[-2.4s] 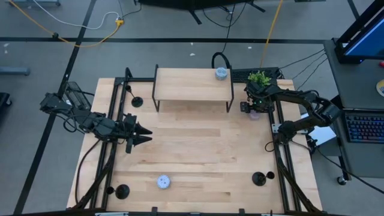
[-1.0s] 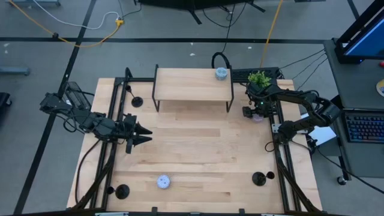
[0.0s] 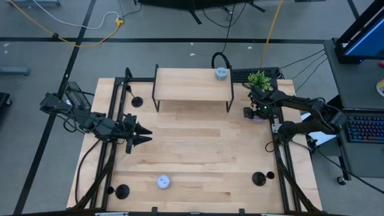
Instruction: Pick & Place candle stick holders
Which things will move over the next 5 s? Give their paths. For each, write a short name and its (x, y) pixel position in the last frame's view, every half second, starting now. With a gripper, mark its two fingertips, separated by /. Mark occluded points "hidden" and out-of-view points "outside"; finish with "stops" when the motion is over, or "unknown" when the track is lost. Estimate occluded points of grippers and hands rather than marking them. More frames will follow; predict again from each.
purple candle tin: (258, 117) (262, 119) (257, 110) hidden hidden hidden (223, 87) stops
robot's right gripper: (252, 120)/(262, 121) (255, 121)/(266, 121) (248, 111)/(258, 111) (220, 95)/(228, 93) (212, 90)/(221, 85) (217, 89)/(226, 83) (218, 92)/(227, 86) (220, 95)/(229, 89) (219, 95)/(229, 89) (219, 91)/(229, 85) (219, 87)/(229, 81)

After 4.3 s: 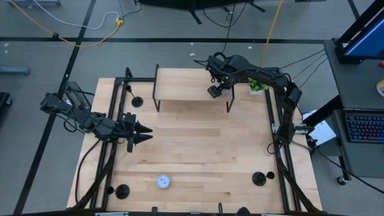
robot's left gripper: (153, 131)/(153, 137) (153, 131)/(153, 137) (154, 133)/(154, 138) (162, 143)/(162, 147) (162, 157)/(162, 161) (154, 171)/(157, 174) (148, 182)/(153, 184) (153, 180)/(159, 182) (152, 178)/(159, 180) (155, 177)/(167, 179) (158, 187)/(171, 187)
robot's right gripper: (219, 94)/(228, 87) (218, 88)/(228, 82) (227, 94)/(235, 89) (231, 99)/(231, 99) (238, 103)/(238, 103) (240, 106)/(240, 106) (244, 112)/(244, 112) stops

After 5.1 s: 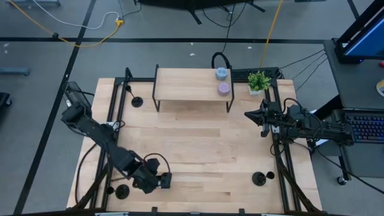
pale blue patterned candle tin: (163, 181) hidden hidden hidden hidden hidden hidden hidden hidden (172, 173) (177, 157)
robot's left gripper: (156, 188)/(170, 188) (156, 181)/(169, 183) (155, 180)/(169, 183) (156, 180)/(169, 183) (156, 181)/(170, 185) (157, 181)/(170, 185) (155, 182)/(169, 185) (158, 181)/(169, 184) (160, 181)/(171, 184) (166, 172)/(177, 176) (177, 156)/(187, 161)

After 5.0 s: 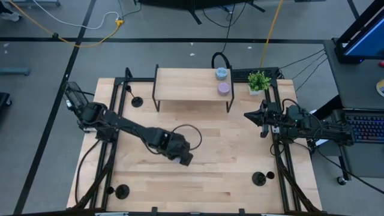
pale blue patterned candle tin: (177, 157) hidden (196, 80) (200, 78) (204, 77) (208, 76) (210, 76) (210, 77) (210, 81) stops
robot's left gripper: (177, 156)/(187, 161) (188, 125)/(197, 129) (193, 79)/(202, 85) (202, 76)/(210, 83) (203, 77)/(211, 84) (205, 78)/(212, 85) (206, 79)/(214, 87) (208, 78)/(216, 85) (207, 74)/(216, 83) (192, 80)/(200, 88) (200, 82)/(205, 87)

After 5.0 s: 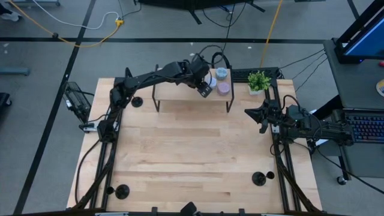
robot's left gripper: (200, 82)/(205, 87) (199, 81)/(203, 84) (162, 82)/(165, 84) (135, 77)/(140, 78) (119, 83)/(130, 85) (114, 86)/(123, 86) (116, 91)/(125, 91) (122, 91)/(130, 92) (125, 91)/(128, 91) stops

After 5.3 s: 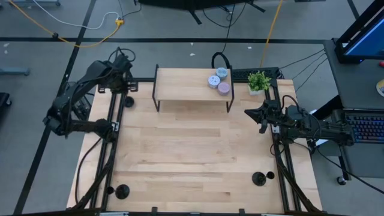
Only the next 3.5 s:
black candlestick holder: (127, 97) (131, 81) (136, 65) (142, 61) (151, 64) (159, 67) (163, 68) (164, 68)
robot's left gripper: (123, 93)/(123, 93) (122, 85)/(122, 85) (118, 64)/(118, 64) (144, 55)/(144, 55) (153, 60)/(153, 60) stops

